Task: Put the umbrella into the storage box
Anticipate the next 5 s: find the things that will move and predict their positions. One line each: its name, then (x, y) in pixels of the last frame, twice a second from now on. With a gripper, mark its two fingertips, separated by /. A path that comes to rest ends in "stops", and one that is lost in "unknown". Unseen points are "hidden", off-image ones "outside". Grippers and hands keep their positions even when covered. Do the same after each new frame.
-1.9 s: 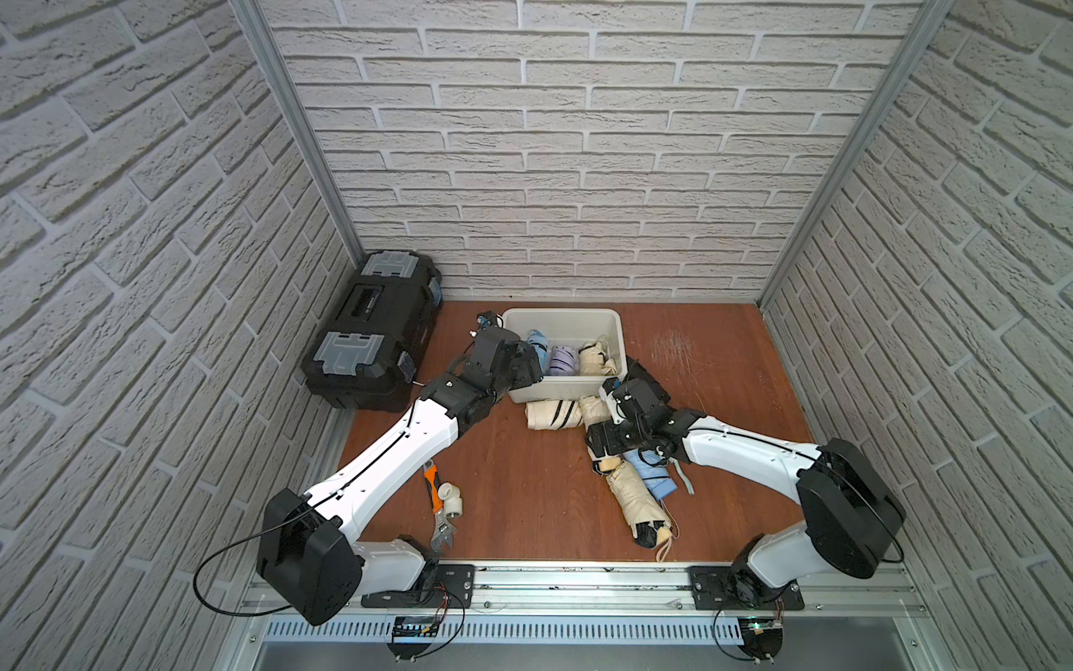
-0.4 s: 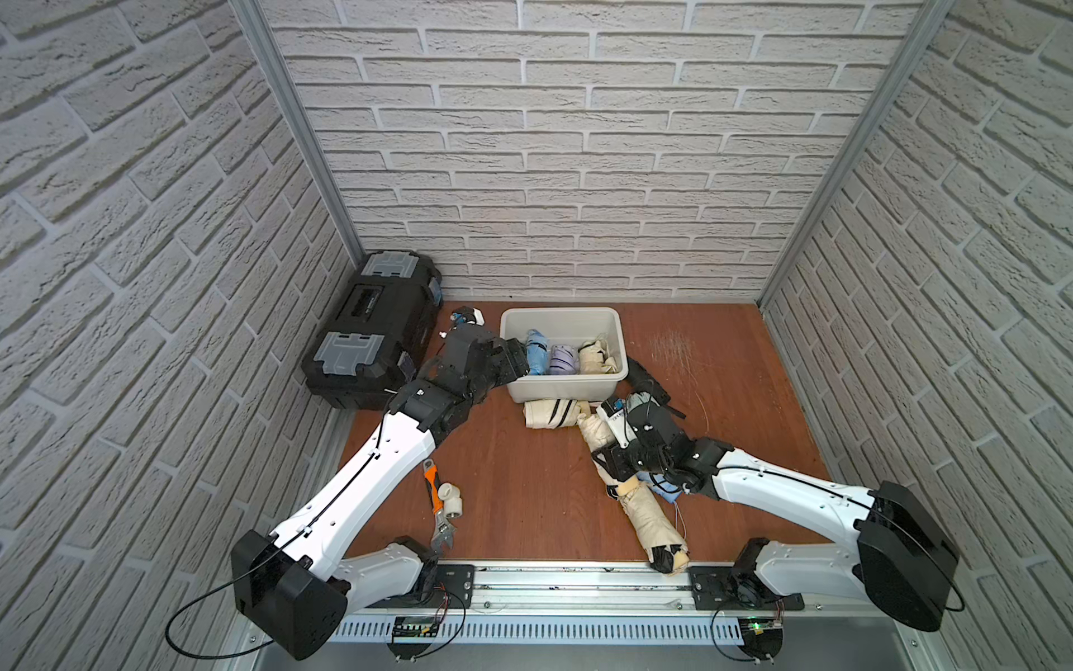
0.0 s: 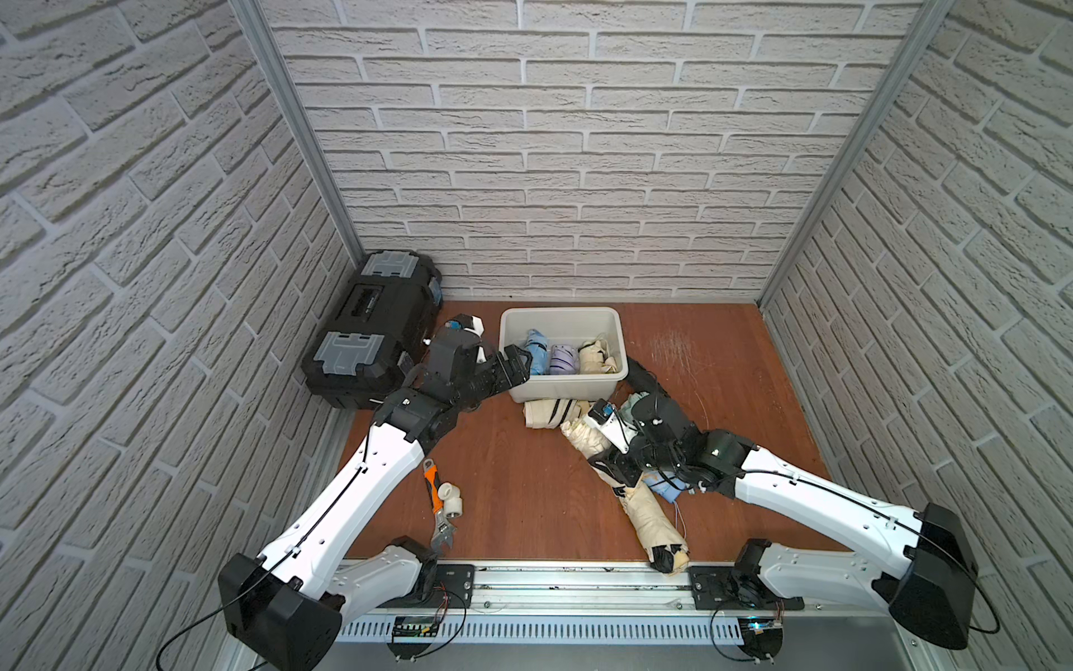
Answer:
beige folded umbrella: (599, 453) (570, 438) (563, 438) (562, 436) (556, 433) (552, 424) (552, 409) (570, 351) (577, 316) stops
robot's left gripper: (496, 372)/(531, 357) (530, 396)/(551, 371) (546, 413)/(562, 390) (537, 419)/(549, 395) (539, 429)/(550, 408) (539, 428)/(547, 416) (542, 409)/(549, 400) (544, 347)/(553, 342) (555, 323)/(562, 317) stops
robot's right gripper: (589, 463)/(599, 446) (570, 451)/(573, 428) (564, 449)/(563, 425) (565, 449)/(563, 425) (558, 445)/(558, 422) (554, 444)/(555, 422) (554, 435)/(569, 394) (578, 365)/(615, 367) (578, 321)/(590, 350) (573, 300)/(574, 323) (562, 292)/(562, 306)

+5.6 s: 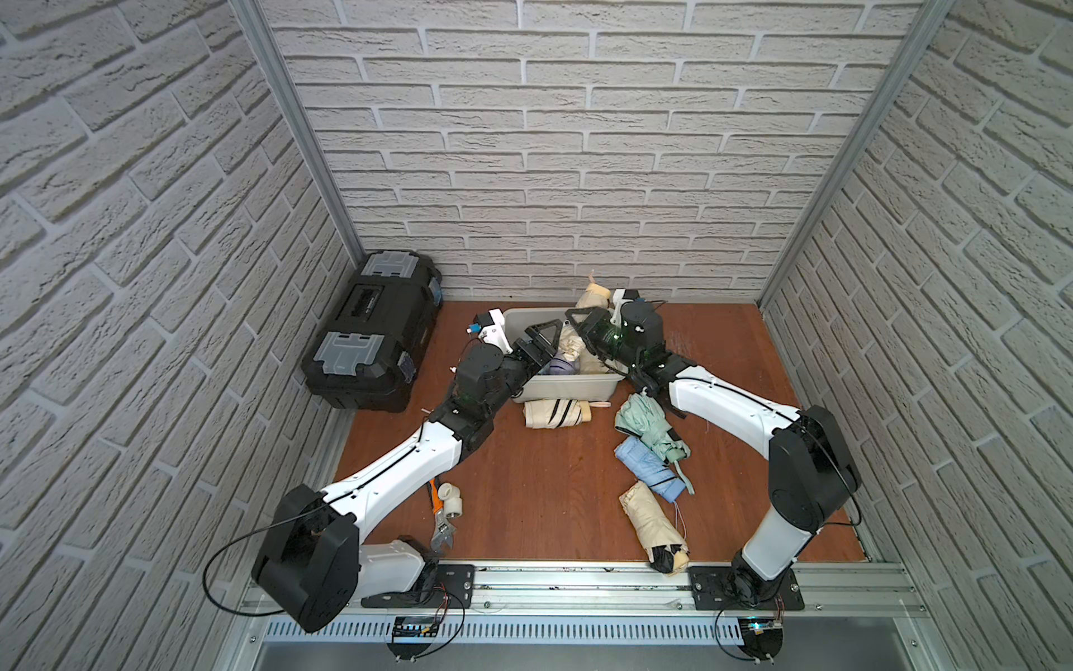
beige folded umbrella: (582, 320) (573, 330) (563, 339) (559, 344) stops
beige folded umbrella with black end: (654, 527) (654, 527) (654, 527) (654, 527) (654, 527) (654, 527) (654, 527) (654, 527) (653, 526) (644, 513) (600, 453)
robot's left gripper: (540, 342)/(559, 322) (488, 370)/(511, 344) (483, 386)/(508, 360) (481, 390)/(505, 363) (481, 390)/(505, 363) (480, 386)/(505, 362) (492, 392)/(519, 371) (497, 390)/(524, 370) (497, 389)/(524, 369) (496, 389)/(523, 369) (497, 383)/(521, 356)
robot's right gripper: (568, 311)/(575, 322) (566, 310)/(579, 313) (552, 346)/(566, 348) (546, 354)/(564, 356) (546, 344)/(577, 345) (585, 390)/(619, 373) (646, 499)/(680, 472) (646, 534)/(682, 511) (634, 535)/(666, 518) (633, 525)/(652, 514) (588, 460)/(600, 441)

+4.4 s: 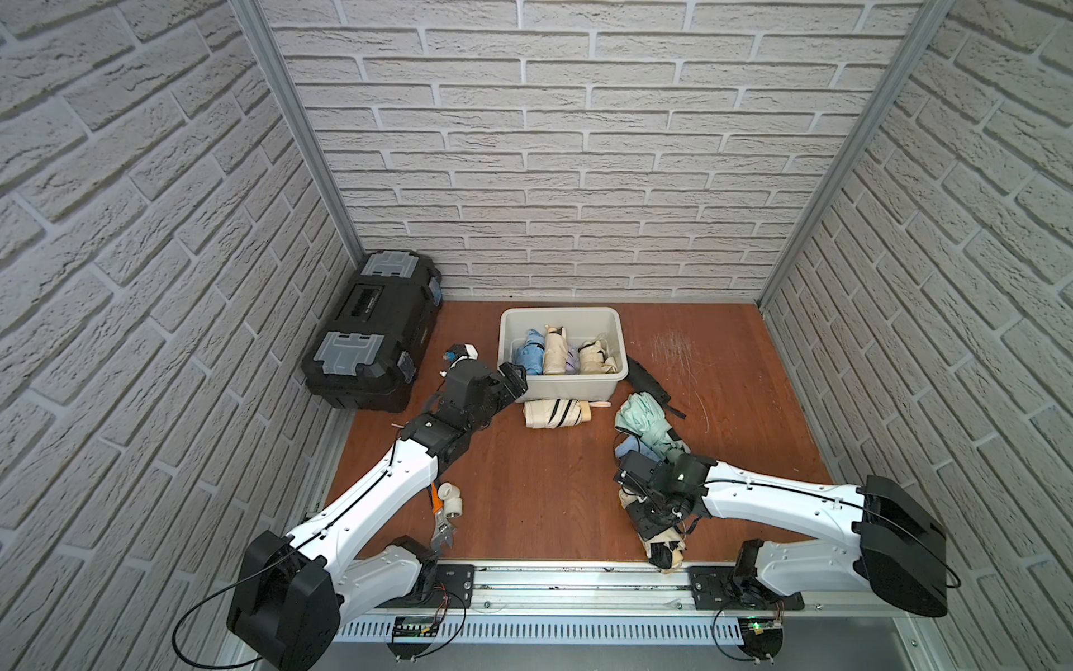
beige folded umbrella with black end: (652, 525) (609, 465) (572, 425) (562, 398) (563, 380) (565, 373) (564, 361) (562, 334) (562, 314) (567, 308) (571, 301)
robot's left gripper: (497, 389)/(524, 369) (496, 382)/(522, 357) (510, 397)/(529, 364) (536, 397)/(544, 364) (535, 398)/(543, 365) (538, 394)/(544, 367) (543, 379)/(546, 365) (549, 335)/(552, 324) (566, 321)/(569, 311) (571, 312)/(573, 303) (570, 311)/(572, 302)
robot's right gripper: (636, 528)/(655, 517) (598, 475)/(612, 458) (559, 432)/(563, 408) (544, 403)/(545, 380) (553, 384)/(554, 363) (549, 382)/(552, 361) (551, 383)/(556, 354) (577, 380)/(610, 347) (589, 320)/(612, 340) (578, 290)/(584, 318) (579, 280)/(581, 303)

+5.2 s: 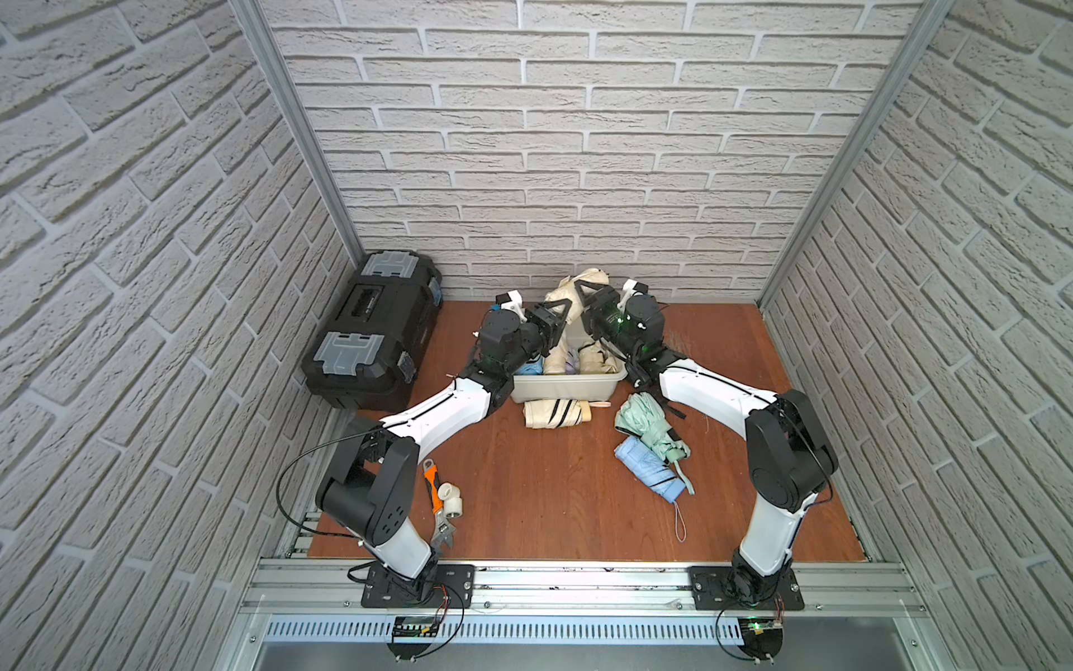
beige folded umbrella with black end: (573, 299) (585, 319) (591, 338) (581, 348) stops
light blue folded umbrella: (649, 470) (649, 470) (649, 470) (649, 470) (649, 470) (649, 470) (649, 470) (649, 470) (648, 472) (646, 474) (632, 449)
robot's left gripper: (569, 313)/(572, 302) (558, 346)/(573, 317) (498, 361)/(521, 331) (486, 378)/(509, 347) (486, 382)/(509, 353) (486, 386)/(510, 358) (483, 395)/(509, 366) (480, 398)/(506, 370) (480, 399)/(506, 370) (477, 396)/(504, 367) (483, 384)/(511, 361)
robot's right gripper: (578, 281)/(579, 298) (578, 308)/(590, 318) (583, 343)/(598, 344) (569, 353)/(591, 351) (571, 348)/(600, 340) (616, 396)/(644, 380) (638, 473)/(671, 448) (623, 468)/(653, 444) (622, 475)/(649, 453) (623, 474)/(639, 459) (611, 463)/(627, 452)

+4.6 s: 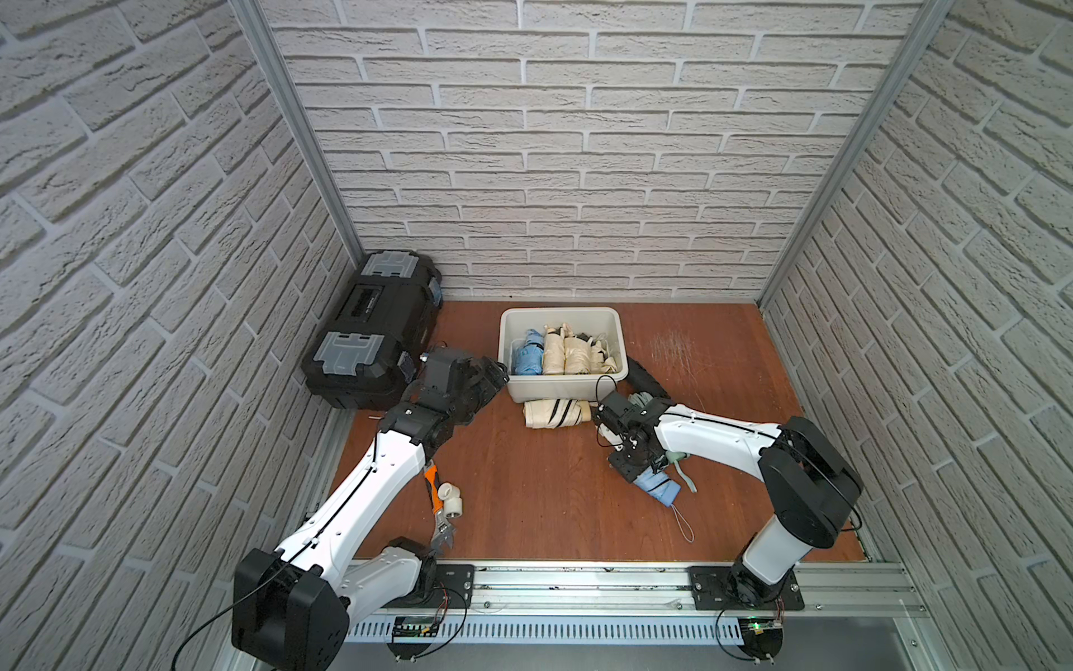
light blue folded umbrella: (646, 475) (629, 442) (612, 409) (607, 394) (593, 381) (589, 375) (575, 363) (570, 358) (571, 353) stops
robot's left gripper: (477, 396)/(504, 367) (489, 378)/(519, 360) (537, 368)/(575, 378) (573, 381)/(604, 396) (583, 389)/(606, 402) (589, 386)/(599, 391) (573, 376)/(581, 377) (571, 373)/(577, 366) (578, 366)/(582, 355) (579, 353)/(581, 341) (570, 351)/(573, 312)
robot's right gripper: (622, 474)/(637, 460) (609, 454)/(626, 445) (602, 390)/(621, 393) (601, 373)/(618, 384) (591, 359)/(605, 372) (589, 355)/(602, 369) (596, 333)/(629, 342) (599, 410)/(614, 372) (579, 373)/(587, 336) (573, 346)/(577, 326) (570, 343)/(574, 331)

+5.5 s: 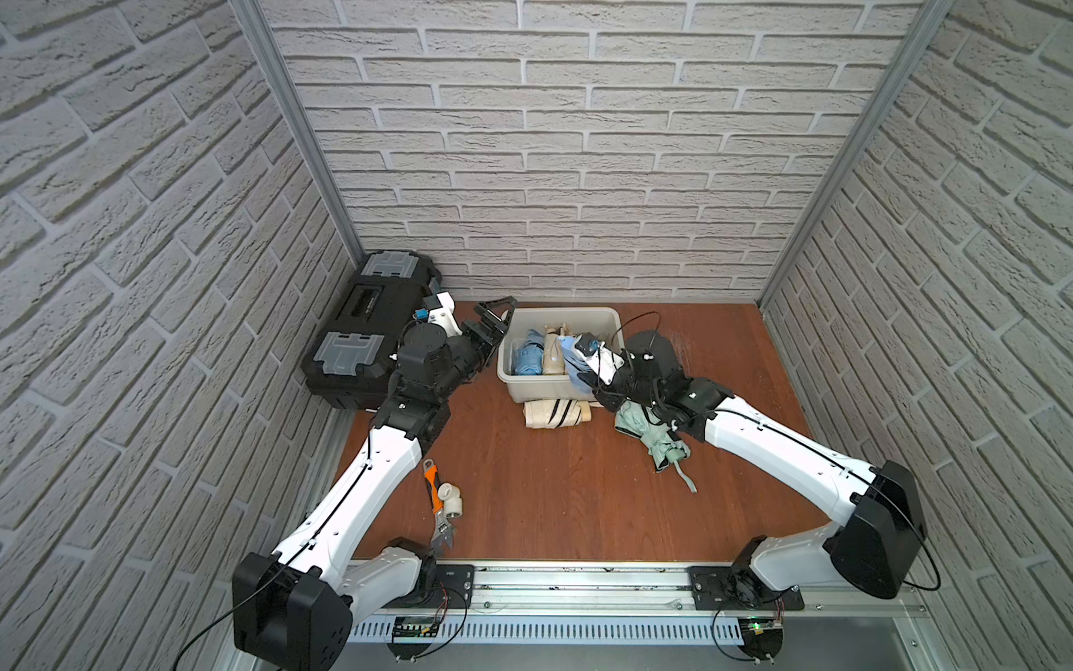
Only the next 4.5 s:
light blue folded umbrella: (578, 362) (552, 342) (538, 341) (530, 346) (525, 347) stops
robot's left gripper: (501, 329)/(514, 301) (469, 369)/(496, 343) (468, 377)/(493, 353) (478, 379)/(502, 361) (490, 377)/(514, 363) (536, 380)/(565, 384) (563, 398)/(586, 431) (542, 400)/(555, 437) (539, 404)/(548, 440) (539, 407)/(543, 427)
robot's right gripper: (579, 376)/(586, 366) (549, 350)/(559, 349) (535, 343)/(544, 345) (525, 353)/(538, 356) (536, 349)/(557, 350) (582, 344)/(605, 340) (648, 376)/(673, 378) (665, 375)/(690, 380) stops

